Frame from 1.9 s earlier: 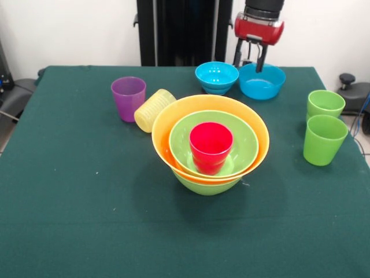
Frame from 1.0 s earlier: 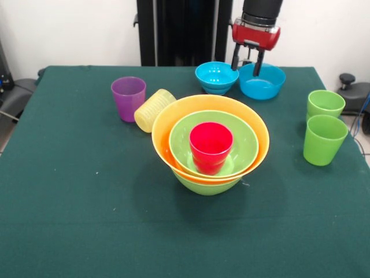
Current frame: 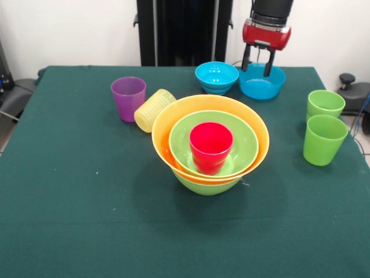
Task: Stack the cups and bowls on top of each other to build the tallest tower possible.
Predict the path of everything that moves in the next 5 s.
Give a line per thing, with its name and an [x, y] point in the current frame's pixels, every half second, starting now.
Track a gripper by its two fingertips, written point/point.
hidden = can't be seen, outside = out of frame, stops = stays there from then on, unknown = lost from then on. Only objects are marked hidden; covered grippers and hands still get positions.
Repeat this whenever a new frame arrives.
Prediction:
translucent blue bowl: [262, 81] [262, 81] [262, 81] [262, 81] [263, 80] [261, 76] [258, 73] [260, 77] [264, 82] stops
gripper: [263, 77]/[247, 72] [266, 78]/[249, 73] [273, 78]/[257, 74] [283, 78]/[267, 74] [284, 81]/[268, 77] [280, 93]/[267, 89] [273, 93]/[273, 93] [277, 92]/[277, 92] [290, 91]/[273, 87] [287, 90]/[270, 86] [282, 91]/[265, 87]

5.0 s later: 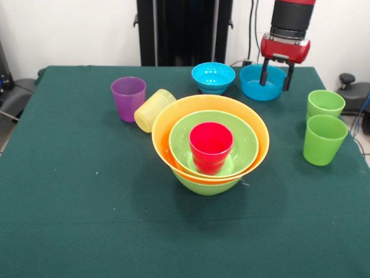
translucent blue bowl: [264, 82] [263, 82] [261, 81] [255, 79] [247, 79] [234, 70] [215, 54] [208, 40] [212, 33] [228, 19] [237, 8]
small opaque blue bowl: [213, 78] [213, 78] [213, 78] [212, 79] [206, 85] [196, 86] [190, 87] stops
gripper: [282, 91]/[265, 87] [282, 91]/[265, 87] [275, 94]/[259, 90] [262, 95]/[258, 94] [261, 92]/[259, 92] [257, 83]/[257, 83] [232, 65]/[232, 65] [227, 53]/[227, 53] [231, 49]/[231, 49] [253, 32]/[253, 32] [273, 10]/[273, 10]

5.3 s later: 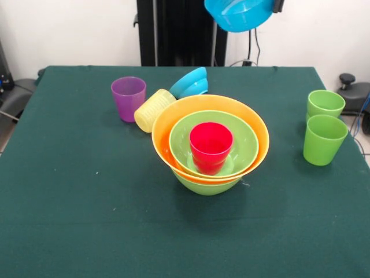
translucent blue bowl: [240, 2] [224, 19] [214, 39] [224, 54] [242, 60] [236, 69] [227, 86] [218, 100] [212, 108] [210, 112] [221, 136]
gripper: [273, 12]/[273, 12] [254, 33]/[254, 33] [242, 56]/[242, 56] [254, 72]/[254, 72] [279, 74]/[279, 74] [272, 84]/[272, 84] [260, 102]/[260, 102] [249, 116]/[249, 116] [243, 124]/[243, 124] [242, 127]/[242, 127] [257, 134]/[232, 128]

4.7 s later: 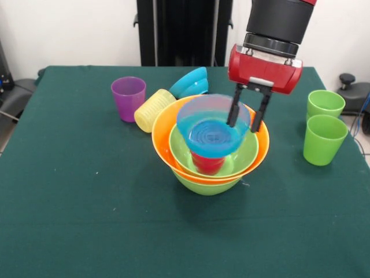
translucent blue bowl: [213, 126] [226, 142] [229, 145] stops
gripper: [246, 130]/[241, 129] [257, 134]/[232, 128] [257, 134]/[232, 128] [257, 134]/[231, 128] [248, 138]/[222, 132] [215, 141]/[212, 140] [209, 141]/[209, 141] [219, 144]/[219, 144] [225, 152]/[225, 152] [214, 155]/[214, 155] [214, 144]/[214, 144]

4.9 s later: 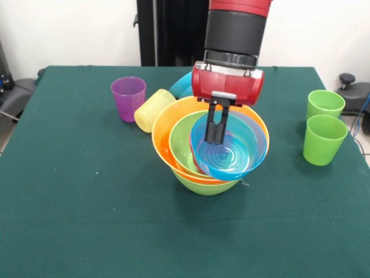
translucent blue bowl: [229, 145] [229, 145] [229, 145] [229, 145] [229, 145] [228, 145] [225, 144] [218, 143] [213, 140] [214, 132] [216, 127]
gripper: [214, 145]/[214, 145] [220, 133]/[220, 133] [219, 131]/[219, 131] [220, 128]/[220, 128] [220, 127]/[220, 127] [217, 127]/[217, 127] [212, 128]/[212, 128] [202, 129]/[202, 129] [205, 128]/[205, 128] [217, 122]/[217, 122] [212, 119]/[212, 119]

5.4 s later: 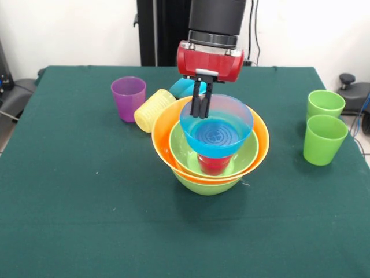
gripper: [198, 117]/[198, 117] [204, 117]/[204, 117] [206, 113]/[206, 113] [201, 58]/[201, 58] [219, 27]/[219, 27] [233, 37]/[233, 37] [259, 52]/[238, 50] [275, 57]/[254, 55] [274, 61]/[255, 59] [278, 67]/[259, 65] [280, 70]/[261, 67]

